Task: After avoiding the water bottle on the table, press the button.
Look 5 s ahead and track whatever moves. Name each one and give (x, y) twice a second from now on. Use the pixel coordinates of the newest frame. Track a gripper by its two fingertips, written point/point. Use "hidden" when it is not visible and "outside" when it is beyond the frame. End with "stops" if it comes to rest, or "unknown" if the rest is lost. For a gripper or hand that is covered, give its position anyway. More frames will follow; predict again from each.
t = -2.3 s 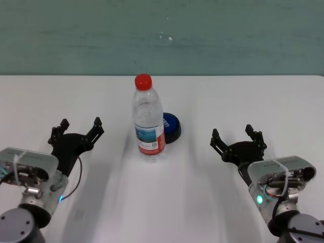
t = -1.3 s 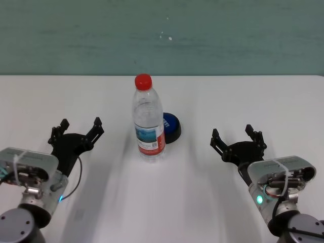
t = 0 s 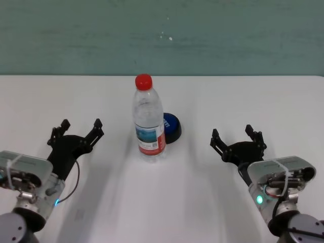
robot's left gripper: (58, 116)/(91, 121) (53, 121)/(86, 127) (46, 123)/(79, 130) (41, 123)/(75, 129) (40, 125)/(75, 132) (43, 127)/(78, 136) (49, 129)/(83, 139) (56, 131)/(90, 141) (64, 132)/(98, 143) (73, 131)/(107, 143) (81, 132)/(114, 144)

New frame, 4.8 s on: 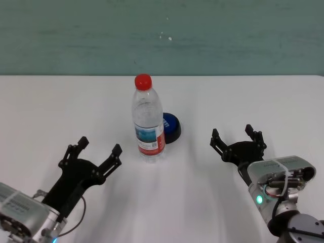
robot's left gripper: (78, 131)/(112, 144) (84, 133)/(117, 146) (88, 133)/(121, 146) (90, 131)/(123, 144) (92, 131)/(125, 143) (93, 131)/(125, 143) (94, 130)/(126, 143) (96, 130)/(128, 142) (99, 129)/(131, 142) (99, 129)/(131, 142) (95, 129)/(127, 142)

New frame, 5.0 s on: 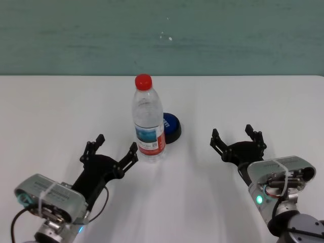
robot's left gripper: (95, 129)/(127, 142) (84, 129)/(117, 140) (75, 126)/(107, 137) (71, 118)/(103, 129) (71, 111)/(103, 121) (73, 107)/(105, 116) (74, 99)/(106, 109) (76, 92)/(107, 102) (80, 85)/(111, 96) (86, 82)/(116, 93) (90, 81)/(120, 92)

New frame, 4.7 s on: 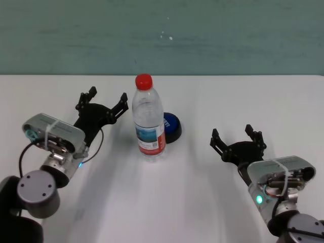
robot's left gripper: (88, 81)/(118, 92) (91, 81)/(121, 92) (93, 82)/(123, 93) (94, 83)/(123, 94) (93, 84)/(123, 95) (91, 84)/(121, 95) (85, 84)/(115, 95) (75, 86)/(106, 97) (69, 89)/(99, 100) (65, 94)/(96, 106) (62, 102)/(93, 114)

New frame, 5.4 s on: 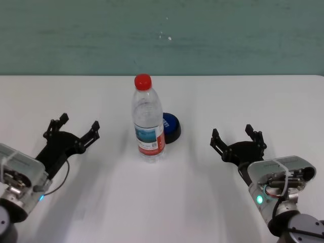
robot's left gripper: (59, 108)/(90, 120) (57, 115)/(87, 128) (57, 122)/(88, 136) (61, 130)/(92, 145) (66, 134)/(96, 151) (69, 135)/(99, 152) stops
robot's right gripper: (213, 127)/(244, 123) (213, 127)/(244, 123) (213, 127)/(244, 123) (213, 127)/(244, 123) (213, 127)/(244, 123) (212, 127)/(244, 123) (211, 124)/(242, 120) (211, 117)/(241, 112) (207, 107)/(236, 102) (200, 100)/(228, 93) (193, 98)/(220, 91)

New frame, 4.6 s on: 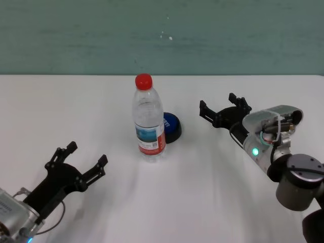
robot's right gripper: (199, 99)/(226, 93) (191, 98)/(218, 91) (184, 99)/(210, 91) (179, 102)/(204, 94) (176, 107)/(200, 99) (176, 111)/(200, 104) (175, 113)/(199, 106) (175, 112)/(198, 105) (174, 109)/(197, 101) (172, 106)/(195, 98) (168, 107)/(192, 98)

